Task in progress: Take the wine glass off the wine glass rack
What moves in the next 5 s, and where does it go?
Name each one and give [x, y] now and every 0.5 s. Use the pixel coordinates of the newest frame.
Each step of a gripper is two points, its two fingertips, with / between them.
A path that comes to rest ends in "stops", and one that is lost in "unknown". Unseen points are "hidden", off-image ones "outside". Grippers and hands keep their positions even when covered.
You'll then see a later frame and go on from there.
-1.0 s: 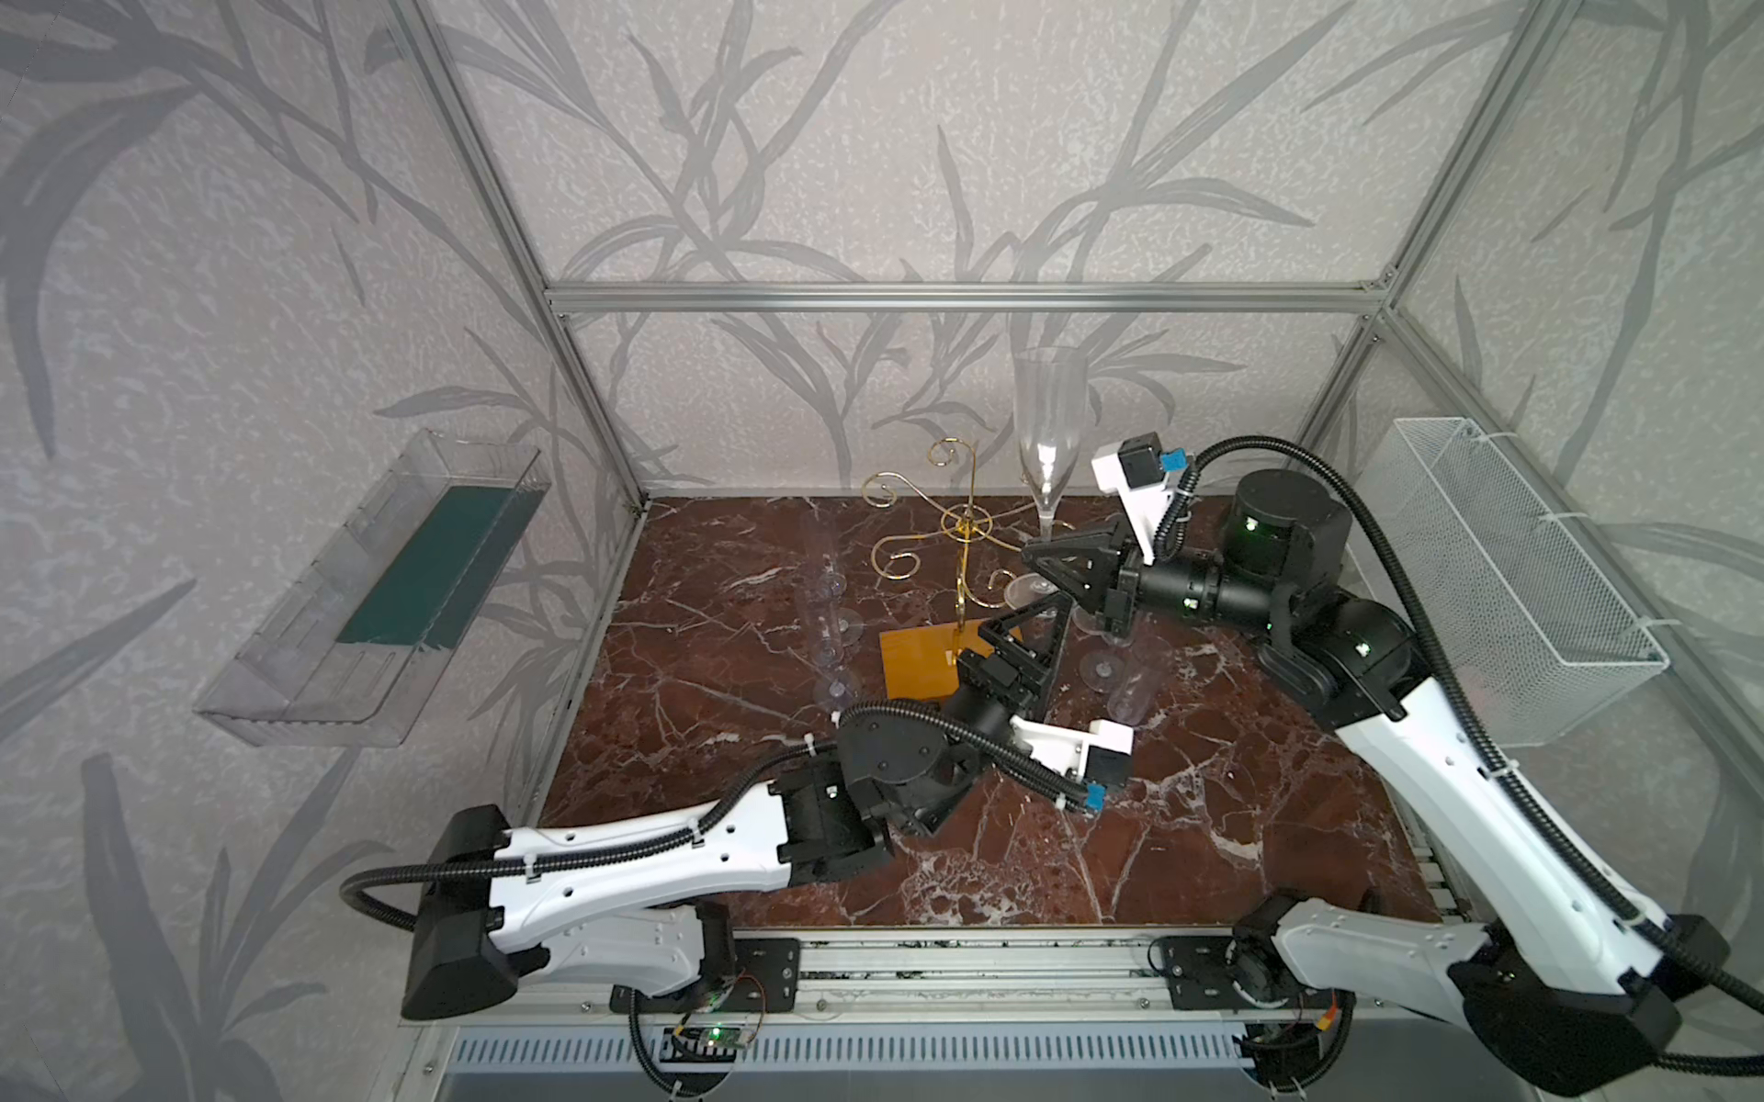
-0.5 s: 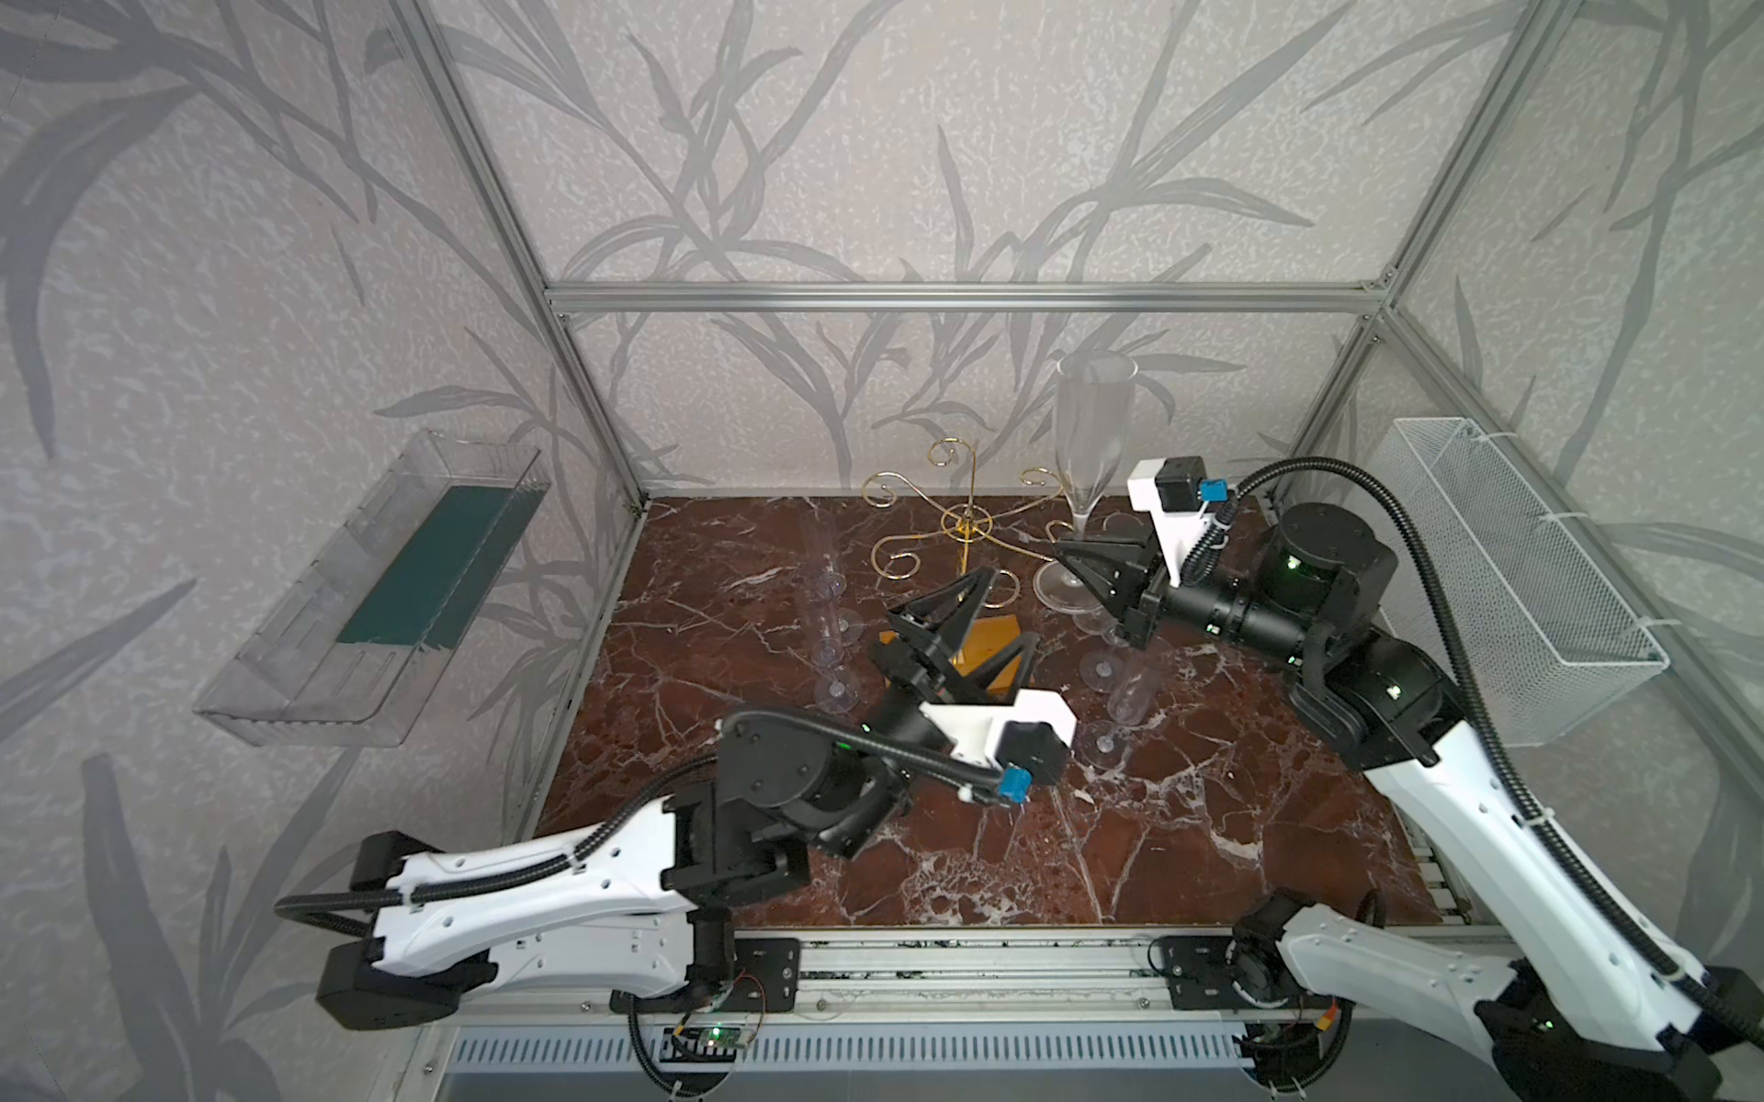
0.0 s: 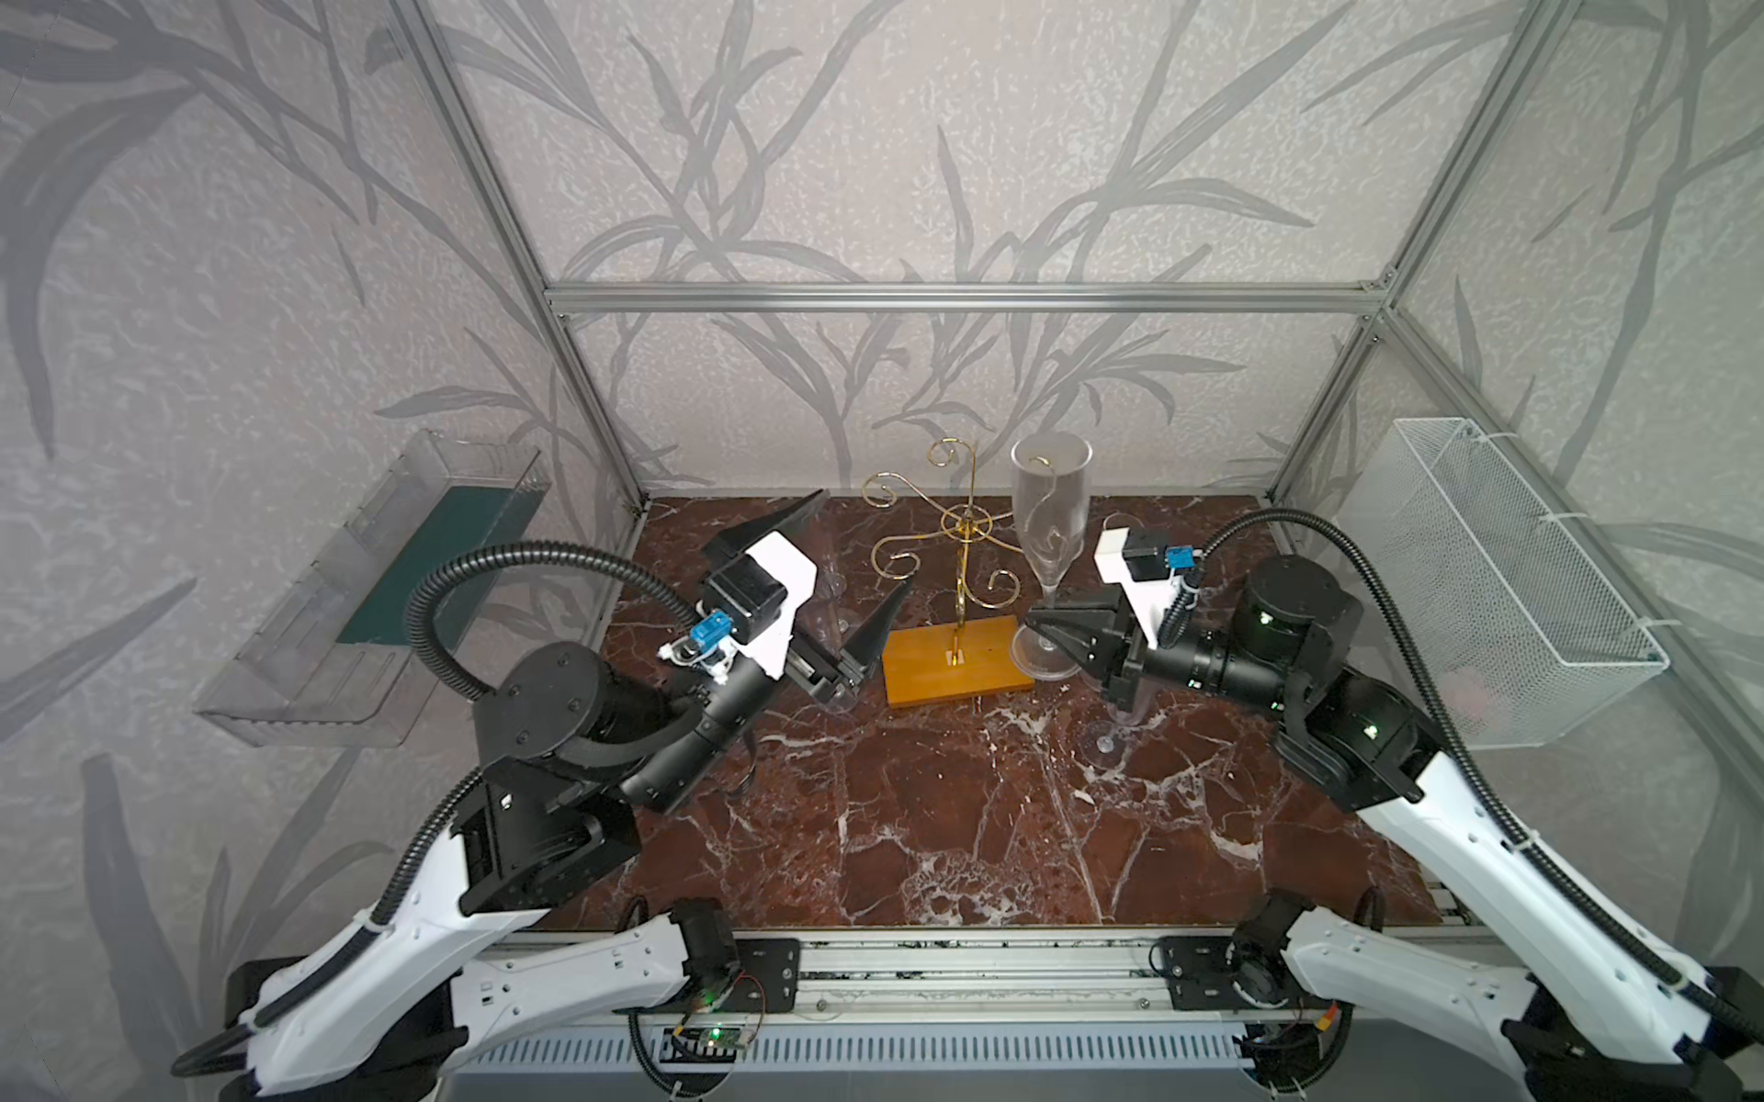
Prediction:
clear wine glass: [1050, 540] [1001, 592] [987, 617] [978, 623] [965, 642] [896, 680] [852, 717] [846, 722] [856, 710] stops
robot's left gripper: [840, 499]/[920, 574] [946, 542]/[998, 614] [981, 541]/[1025, 598] [996, 552]/[1024, 588] [978, 568]/[1007, 603] [906, 613]/[941, 644] [844, 662]/[883, 681] [836, 671]/[876, 684] [847, 660]/[886, 670] stops
robot's right gripper: [1028, 617]/[1030, 612] [991, 667]/[993, 661] [979, 685]/[981, 679] [976, 692]/[978, 686] [990, 710]/[1026, 622] [1085, 683]/[1145, 594] [1133, 680]/[1204, 601] [1126, 683]/[1198, 609] stops

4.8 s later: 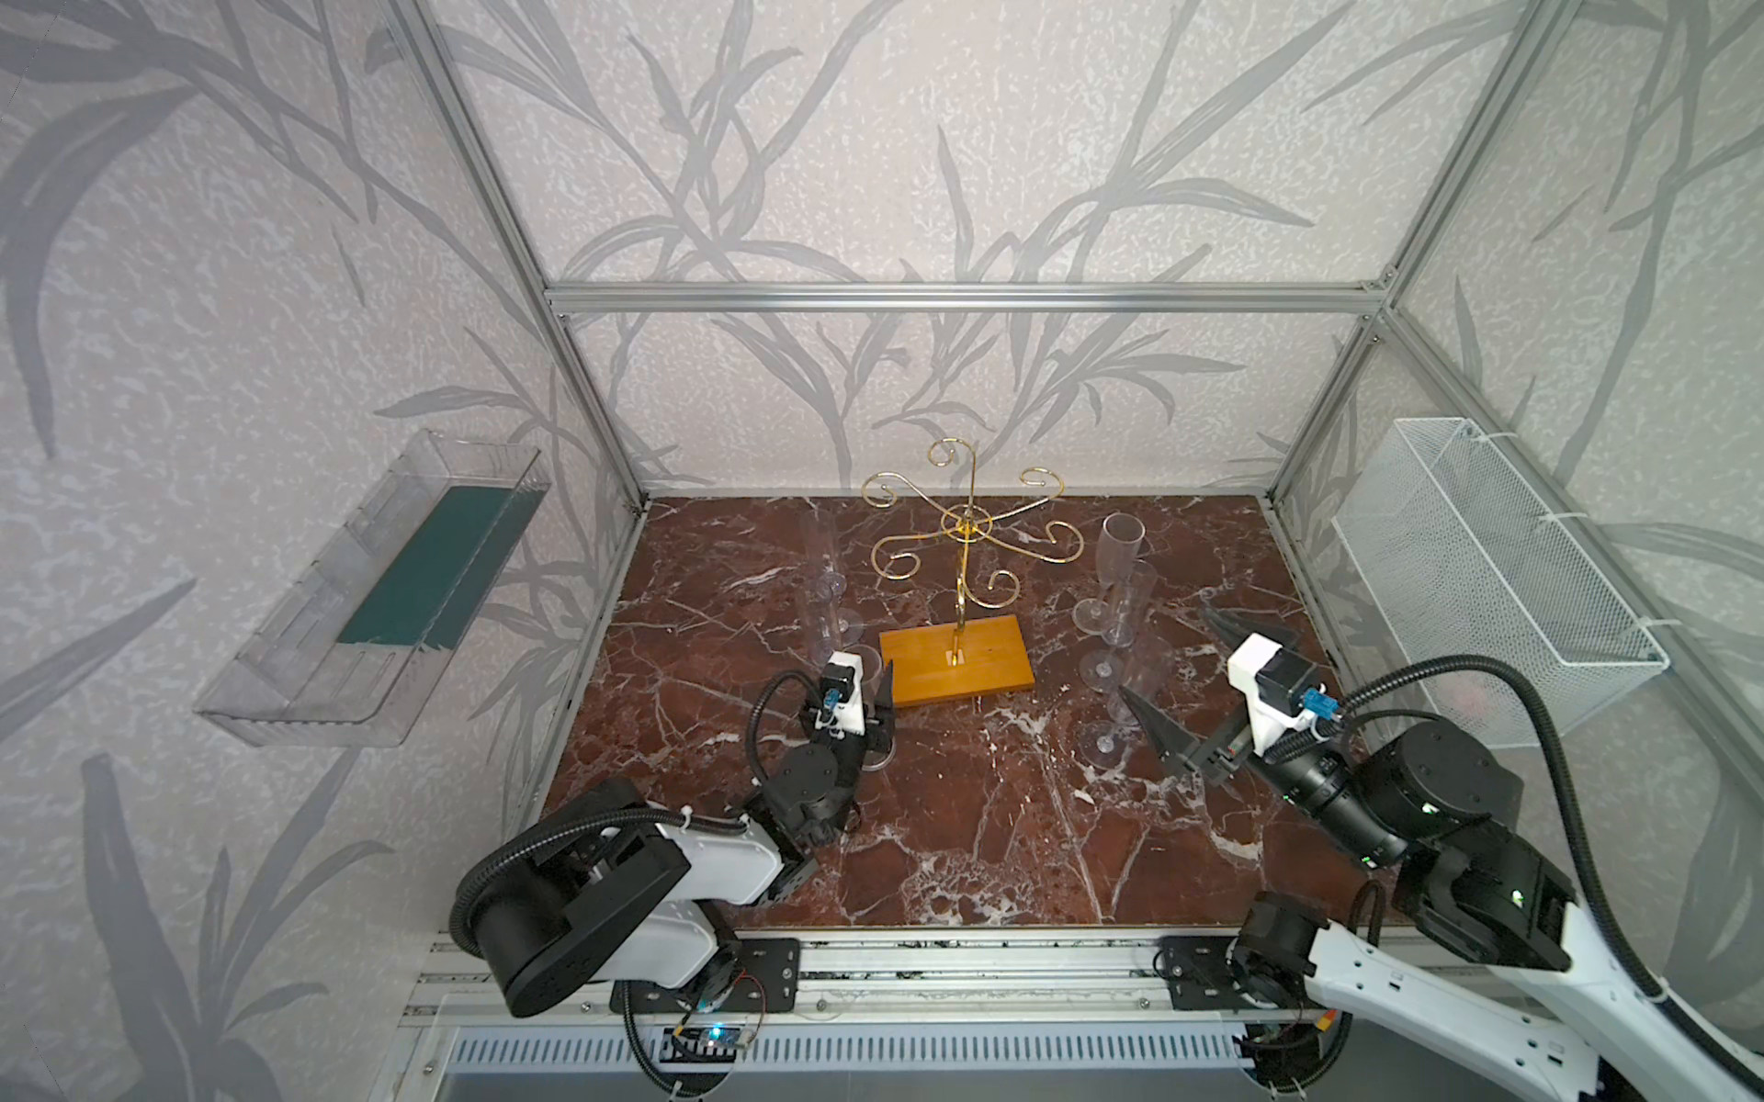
robot's left gripper: [852, 654]/[891, 662] [836, 650]/[905, 664] [817, 644]/[891, 662] [786, 576]/[874, 606] [636, 483]/[731, 491] [614, 597]/[692, 583] [665, 629]/[733, 621] [683, 615]/[752, 614] [698, 650]/[764, 648] [702, 635]/[766, 632] [701, 635]/[765, 631]
robot's right gripper: [1120, 686]/[1189, 612] [1121, 685]/[1192, 612] [1124, 681]/[1196, 608] [1095, 636]/[1171, 561] [1198, 474]/[1289, 447] [1227, 575]/[1303, 577] [1166, 646]/[1230, 647] [1135, 647]/[1198, 643] stops

